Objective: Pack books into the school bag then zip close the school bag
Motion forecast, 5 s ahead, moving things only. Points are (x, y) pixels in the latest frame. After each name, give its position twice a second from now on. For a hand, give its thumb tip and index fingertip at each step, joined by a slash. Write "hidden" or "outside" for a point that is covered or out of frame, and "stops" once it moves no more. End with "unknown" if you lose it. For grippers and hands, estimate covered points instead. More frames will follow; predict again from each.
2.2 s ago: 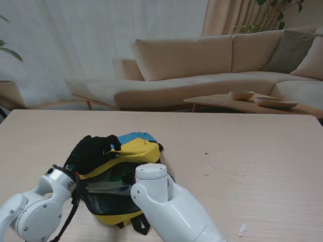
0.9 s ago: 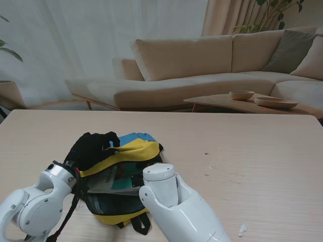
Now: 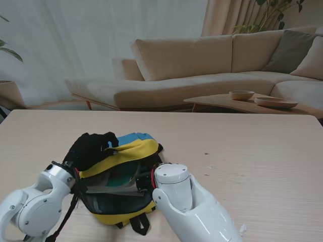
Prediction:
left robot hand: (116, 152)/(116, 146) (115, 151)/(115, 145) (115, 154)/(115, 148) (119, 162)/(119, 157) (122, 177)/(123, 170) (116, 183)/(115, 172) (103, 184)/(103, 169) (91, 191)/(91, 175) (78, 197)/(76, 185) (72, 202)/(67, 193) (75, 205)/(69, 200)
right robot hand: (137, 163)/(135, 152) (144, 168)/(138, 156) (155, 170)/(153, 155) (165, 165)/(164, 149) (168, 161)/(166, 144) (161, 168)/(158, 149) (146, 186)/(137, 164) (133, 206)/(119, 185) (132, 209)/(118, 192) stops

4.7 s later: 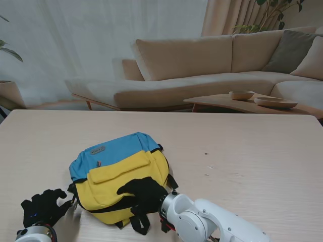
left robot hand: (72, 203)/(66, 196) (76, 205)/(71, 200) (77, 200)/(73, 194) (76, 197)/(73, 190) (72, 197)/(71, 191) (71, 199)/(70, 189) (71, 203)/(69, 189) (68, 201)/(66, 194) (71, 201)/(66, 195) (73, 201)/(65, 195) (73, 197)/(67, 194)

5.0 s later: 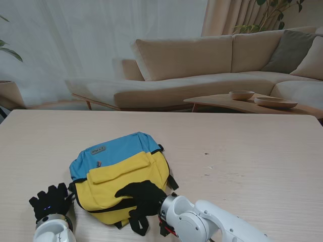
left robot hand: (73, 197)/(67, 194) (70, 197)/(68, 195) (68, 198)/(67, 196) (68, 199)/(67, 197) (69, 202)/(68, 200) (75, 207)/(74, 204) (84, 213)/(83, 209) (91, 217)/(90, 213) (93, 221)/(92, 217) (103, 225)/(103, 221) (97, 217)/(96, 212)
right robot hand: (130, 213)/(115, 196) (129, 213)/(115, 195) (123, 212)/(113, 195) (105, 210)/(107, 198) (104, 207)/(107, 199) (101, 203)/(105, 198) (99, 201)/(103, 198) (98, 201)/(103, 197) (99, 203)/(109, 198) (99, 201)/(110, 197) (101, 199)/(106, 198)

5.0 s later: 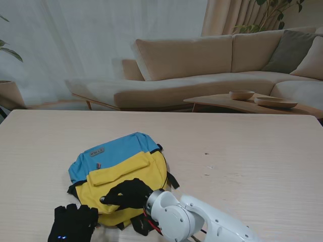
left robot hand: (97, 217)/(96, 212) (80, 210)/(79, 203) (80, 210)/(79, 203) (82, 211)/(81, 204) (85, 212)/(85, 206) (87, 213)/(86, 207) (86, 213)/(89, 204) (83, 212)/(92, 197) (83, 208)/(96, 193) (87, 206)/(97, 196) (88, 203)/(93, 199)
right robot hand: (101, 199)/(106, 198) (116, 203)/(107, 192) (110, 224)/(99, 207) (99, 234)/(88, 215) (96, 236)/(86, 217) (94, 237)/(87, 220) (91, 238)/(87, 223) (89, 237)/(88, 228) (90, 236)/(91, 229) (93, 236)/(94, 229) (101, 234)/(102, 228)

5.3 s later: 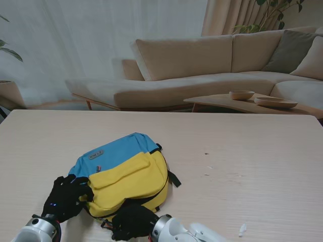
blue and yellow school bag: (121, 179) (119, 179) (118, 179) (119, 179) (119, 179) (119, 179) (117, 180) (115, 182) (112, 184) stops
left robot hand: (86, 203)/(91, 199) (81, 202)/(86, 198) (76, 201)/(81, 198) (85, 200)/(91, 190) (107, 201)/(112, 185) (124, 203)/(126, 188) (116, 204)/(118, 194) (104, 207)/(106, 198) (93, 210)/(95, 202) (97, 214)/(100, 204) (115, 212)/(122, 201)
right robot hand: (113, 231)/(113, 224) (137, 212)/(137, 206) (162, 194)/(161, 187) (166, 194)/(166, 187) (166, 197)/(166, 190) (168, 195)/(168, 188) (170, 187)/(171, 181) (169, 174)/(171, 170) (168, 160)/(171, 159) (163, 150)/(168, 152) (162, 149)/(167, 151)

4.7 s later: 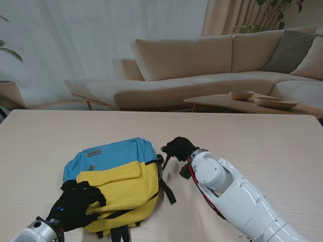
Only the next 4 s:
left robot hand: (99, 216)/(103, 204) (125, 209)/(133, 199) (123, 210)/(128, 208) (120, 216)/(125, 214) (125, 212)/(135, 195) (125, 169)/(130, 149) (132, 156)/(134, 136) (137, 155)/(139, 135) (139, 154)/(140, 135)
right robot hand: (162, 149)/(167, 151) (163, 149)/(168, 151) (161, 146)/(166, 148) (158, 141)/(164, 144) (161, 140)/(160, 136) (164, 141)/(161, 131) (165, 157)/(161, 135) (169, 163)/(166, 136) (173, 160)/(171, 134)

